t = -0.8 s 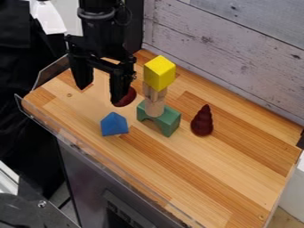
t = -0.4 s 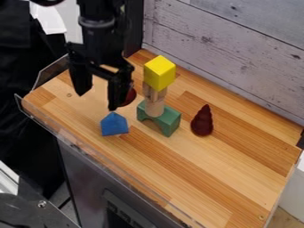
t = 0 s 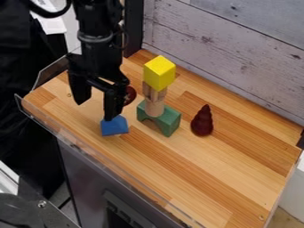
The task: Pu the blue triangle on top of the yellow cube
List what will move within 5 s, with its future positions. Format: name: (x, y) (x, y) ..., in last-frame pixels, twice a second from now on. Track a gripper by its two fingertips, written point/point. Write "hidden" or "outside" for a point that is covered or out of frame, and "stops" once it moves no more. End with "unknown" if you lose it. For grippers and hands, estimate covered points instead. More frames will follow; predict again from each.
blue triangular block: (114, 125) (114, 125) (114, 125) (114, 125) (114, 125) (113, 124) (105, 108) (98, 76) (105, 28) (122, 40) (138, 51)
black robot gripper: (82, 103)/(111, 119) (79, 111)/(106, 129) (85, 117)/(110, 137) (87, 119)/(112, 139) (91, 121)/(115, 141) (94, 122)/(116, 137) (88, 110)/(109, 121) (81, 81)/(104, 89) (87, 34)/(113, 42) (104, 45)/(129, 53) (120, 56)/(144, 65)

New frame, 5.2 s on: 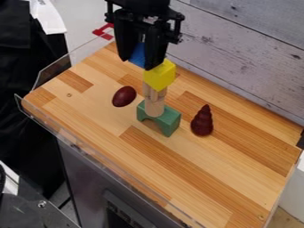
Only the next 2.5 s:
blue triangular block: (145, 55) (157, 54) (159, 55) (154, 57) stops
black robot gripper: (126, 60)/(150, 69) (139, 59)/(163, 67) (141, 59)/(165, 67) (135, 61)/(159, 70) (134, 50)/(165, 60) (134, 39)/(172, 49)

